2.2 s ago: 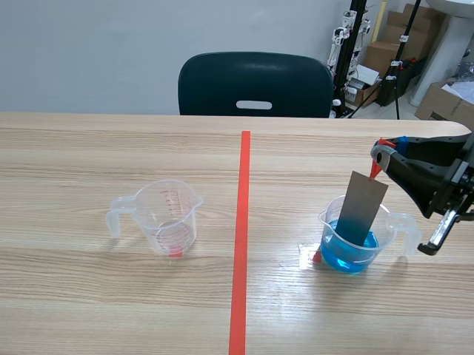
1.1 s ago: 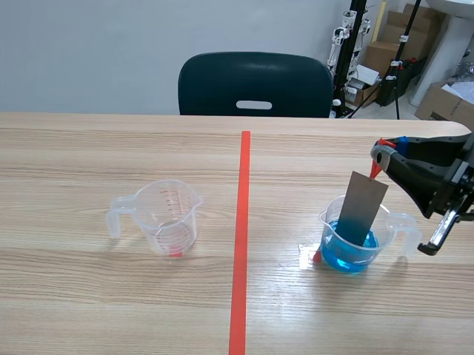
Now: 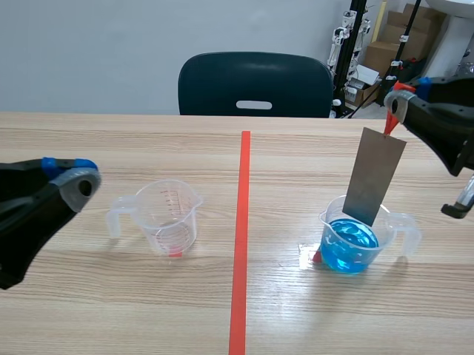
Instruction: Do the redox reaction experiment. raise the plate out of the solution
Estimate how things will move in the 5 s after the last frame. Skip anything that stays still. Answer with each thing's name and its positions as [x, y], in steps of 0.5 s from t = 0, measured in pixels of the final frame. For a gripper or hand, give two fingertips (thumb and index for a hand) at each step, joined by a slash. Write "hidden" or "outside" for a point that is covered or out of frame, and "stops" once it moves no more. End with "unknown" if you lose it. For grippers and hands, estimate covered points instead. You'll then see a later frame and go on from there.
metal plate: [371, 176] [377, 154] [382, 132] [388, 114] [394, 100] [400, 87] [412, 80] [415, 77] stops
red clip: [393, 112] [406, 76] [418, 41] [425, 21] [429, 11] [433, 1] hidden hidden hidden hidden hidden
robot's left gripper: [85, 176]/[85, 176] [170, 169]/[170, 169] [200, 161]/[200, 161] [227, 142]/[227, 142] [242, 133]/[242, 133] [259, 136]/[259, 136] [259, 135]/[259, 135] [259, 135]/[259, 135] [254, 162]/[254, 162] [254, 168]/[254, 168] [255, 155]/[255, 155]
robot's right gripper: [402, 95]/[403, 94] [428, 45]/[429, 44] outside outside outside outside outside outside outside outside outside

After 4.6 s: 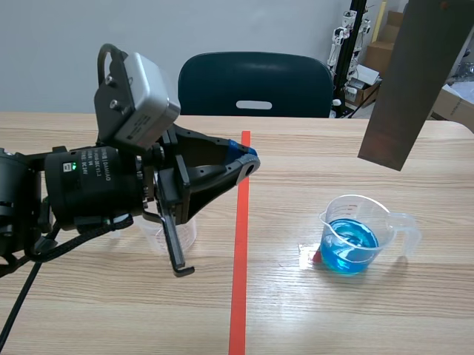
human hand: outside outside outside outside outside outside outside outside outside [422, 354]/[430, 345] [370, 353]/[380, 288]
robot's left gripper: [254, 166]/[254, 166] [256, 151]/[256, 151] [264, 133]/[264, 133] [266, 127]/[266, 127] [283, 135]/[283, 135] stops

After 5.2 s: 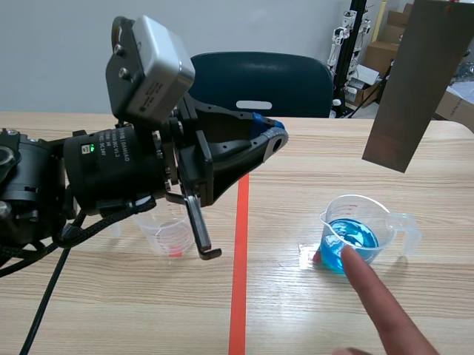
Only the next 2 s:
human hand: [335, 352]/[346, 249] [309, 295]/[326, 204] [282, 238]/[307, 159] outside outside
robot's left gripper: [283, 141]/[283, 141] [287, 139]/[287, 139] [287, 145]/[287, 145] [286, 147]/[286, 147] [285, 151]/[285, 151]

